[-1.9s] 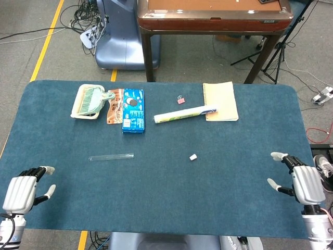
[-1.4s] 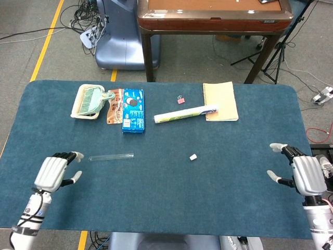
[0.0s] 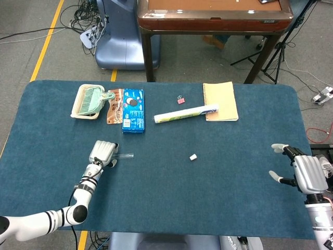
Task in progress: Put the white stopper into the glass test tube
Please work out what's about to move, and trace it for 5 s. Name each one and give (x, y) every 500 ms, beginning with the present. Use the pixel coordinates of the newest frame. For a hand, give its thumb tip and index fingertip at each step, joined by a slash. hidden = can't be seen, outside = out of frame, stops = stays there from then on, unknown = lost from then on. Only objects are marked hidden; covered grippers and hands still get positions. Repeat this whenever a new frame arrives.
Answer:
glass test tube: (111, 157) (111, 158) (108, 157) (102, 159) (98, 162) (98, 163) stops
white stopper: (193, 157) (193, 157) (193, 157) (193, 157) (193, 157) (193, 157) (193, 157) (189, 159) (186, 160) stops
left robot hand: (116, 160)/(117, 151) (114, 162)/(115, 154) (113, 161)/(114, 153) (107, 163)/(107, 155) (103, 166)/(104, 158) (103, 167)/(104, 160) (103, 168)/(104, 161) stops
right robot hand: (270, 171)/(272, 146) (271, 172)/(274, 146) (265, 173)/(265, 149) (249, 166)/(242, 149) (226, 162)/(217, 151) (212, 163)/(204, 154) (206, 164)/(198, 156) (200, 166)/(192, 158) (196, 165)/(189, 156) (194, 163)/(189, 151) (189, 166)/(185, 154)

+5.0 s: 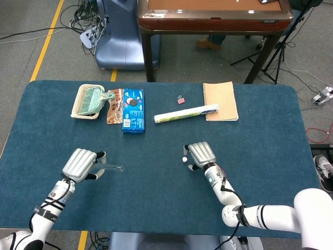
glass test tube: (98, 166) (98, 166) (98, 166) (98, 165) (100, 163) (114, 161) (130, 162) (135, 162) stops
white stopper: (185, 159) (185, 159) (185, 159) (185, 159) (183, 157) (174, 148) (167, 152) (164, 156) (163, 158) stops
left robot hand: (104, 170)/(104, 162) (104, 170)/(104, 162) (104, 170)/(104, 162) (103, 169)/(104, 161) (106, 167)/(106, 159) (121, 165)/(121, 157) (137, 164)/(137, 157) (143, 165)/(143, 157) (146, 165)/(146, 158) stops
right robot hand: (189, 166)/(185, 154) (186, 163)/(184, 155) (185, 162)/(184, 156) (185, 162)/(184, 156) (183, 160)/(182, 154) (175, 152)/(173, 145) (169, 156)/(166, 149) (166, 160)/(163, 153) (164, 162)/(161, 154) (163, 162)/(160, 155) (161, 163)/(158, 156)

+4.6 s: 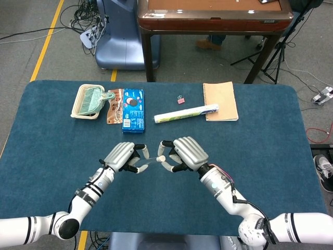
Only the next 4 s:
glass test tube: (138, 162) (138, 161) (137, 162) (135, 162) (126, 164) stops
white stopper: (161, 159) (160, 159) (161, 159) (158, 161) (148, 166) stops
left robot hand: (147, 165)/(147, 158) (147, 164)/(147, 157) (145, 164)/(145, 157) (138, 165)/(138, 158) (128, 168)/(128, 161) (128, 167)/(128, 161) (128, 169)/(129, 161) (115, 169)/(117, 157) (97, 166)/(99, 151)
right robot hand: (162, 162)/(159, 155) (160, 164)/(158, 156) (161, 163)/(158, 156) (168, 165)/(161, 147) (194, 161)/(189, 141) (206, 160)/(202, 140) (210, 159)/(207, 138) (226, 157)/(223, 137) (245, 155)/(243, 137)

